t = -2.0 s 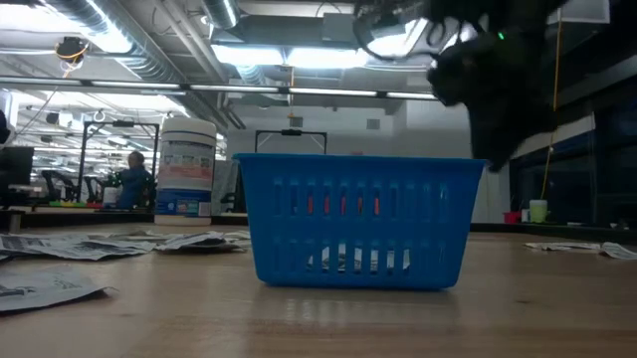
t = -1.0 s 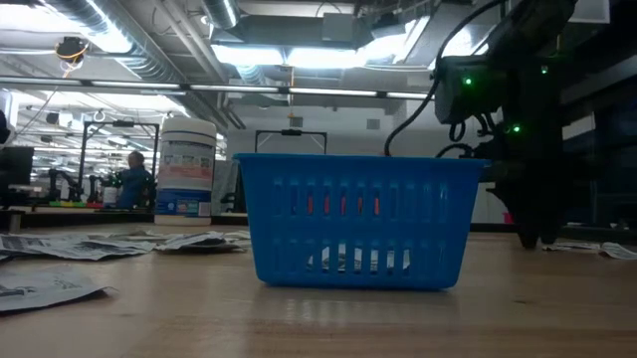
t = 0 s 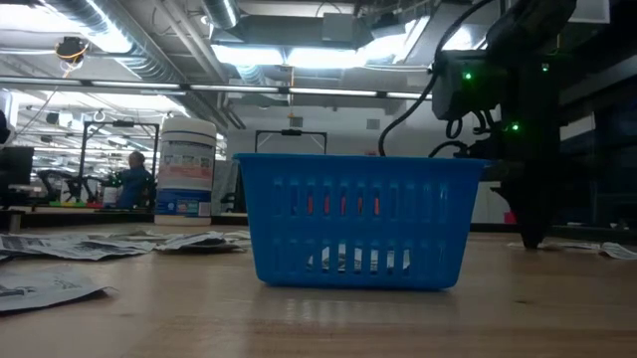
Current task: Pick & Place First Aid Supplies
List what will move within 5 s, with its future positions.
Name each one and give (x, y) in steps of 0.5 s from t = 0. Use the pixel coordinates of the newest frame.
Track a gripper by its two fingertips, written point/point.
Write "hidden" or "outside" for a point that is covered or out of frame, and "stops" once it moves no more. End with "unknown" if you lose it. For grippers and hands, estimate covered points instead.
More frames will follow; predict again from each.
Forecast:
flat bandage packet: (530, 245) (484, 211) (429, 154) (387, 126) (367, 143) hidden hidden hidden hidden hidden hidden
robot's right gripper: (527, 263)/(528, 263) (476, 226)/(476, 226) (413, 155)/(414, 155) (382, 127)/(382, 127) (350, 140)/(350, 140) (352, 203)/(352, 203) (346, 191)/(349, 193) (368, 134)/(373, 144) (442, 121)/(447, 130) (550, 150)/(559, 154) outside

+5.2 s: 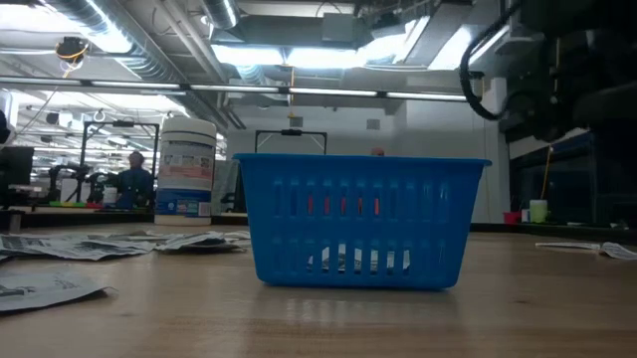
small white packet: (620, 251) (621, 249) (608, 233) (593, 214) (544, 169) (460, 120) (397, 117) (364, 126) hidden hidden hidden
robot's right gripper: outside outside outside outside (527, 175)/(527, 175) (452, 127)/(452, 127) (384, 116)/(384, 116) (356, 163)/(356, 163) (344, 207)/(344, 207) (333, 192)/(335, 196) (339, 104)/(349, 124)

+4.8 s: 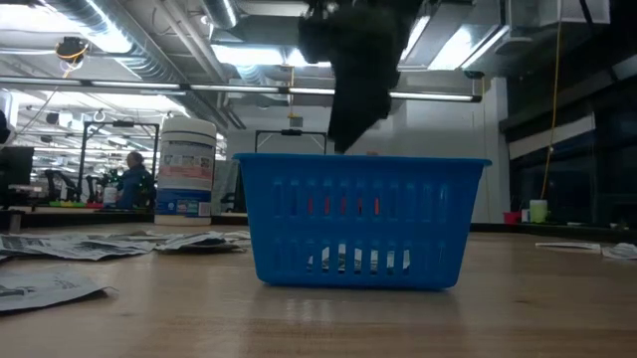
white and orange packet: (623, 252) (623, 252) (623, 252) (623, 252) (623, 252) (623, 252) (623, 252) (585, 232) (536, 208) (470, 172) (403, 129)
robot's right gripper: (328, 138)/(336, 152) (395, 73)/(406, 93) (502, 54)/(518, 68) (565, 116)/(587, 118) (613, 216)/(632, 211) (635, 272)/(629, 260) (621, 285)/(621, 280) (616, 284)/(616, 283) (553, 242)/(553, 242) (456, 161)/(456, 161) (389, 99)/(389, 99)

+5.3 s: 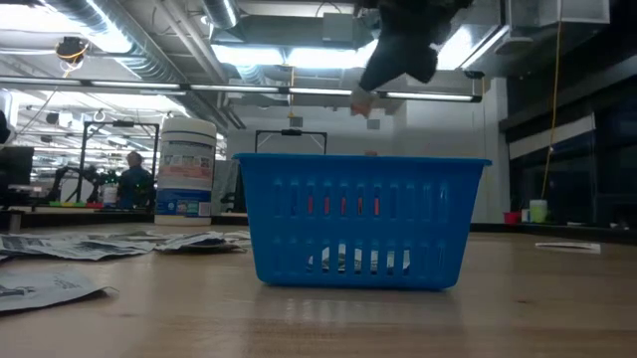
white and red packet: hidden hidden hidden hidden hidden hidden hidden hidden hidden (601, 213) (498, 123)
robot's right gripper: (361, 94)/(361, 94) (336, 155)/(336, 156) (329, 146)/(335, 153) (404, 125)/(411, 136) (537, 128)/(541, 131) outside outside outside outside (590, 233)/(591, 233) (479, 135)/(479, 136)

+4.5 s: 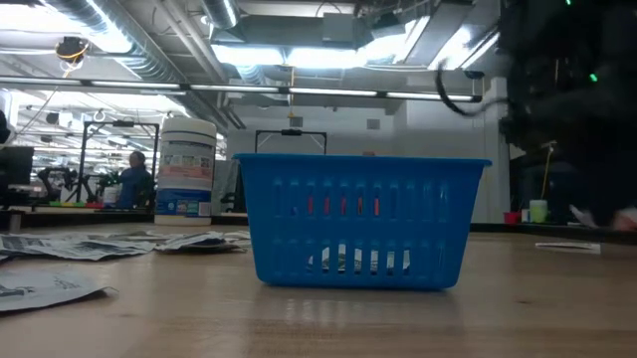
white and red packet: (608, 219) (504, 129) (454, 84) (417, 72) (394, 92) (377, 121) (359, 149) hidden hidden hidden hidden
robot's right gripper: (597, 238)/(598, 239) (484, 141)/(485, 142) (441, 93)/(442, 94) (408, 84)/(408, 86) (366, 77)/(367, 78) (350, 105)/(350, 106) (344, 157)/(344, 158) (343, 162)/(347, 167) (348, 137)/(353, 146) (365, 75)/(371, 90) (430, 84)/(436, 97)

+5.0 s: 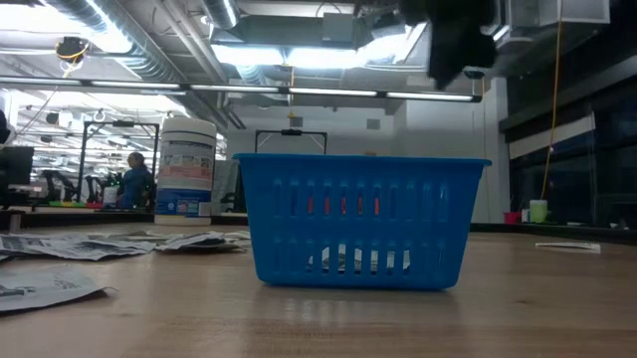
wide white and red packet: (569, 247) (569, 247) (570, 247) (571, 247) (571, 246) (557, 237) (504, 194) (443, 120) (407, 56) (387, 27) (356, 16)
robot's right gripper: (435, 88)/(442, 100) (526, 179)/(529, 181) (568, 250)/(571, 247) (563, 271)/(570, 266) (568, 273)/(569, 273) (557, 261)/(558, 261) (495, 210)/(495, 210) (432, 120)/(432, 120) (397, 41)/(397, 41) (384, 30)/(384, 30) (348, 18)/(348, 18)

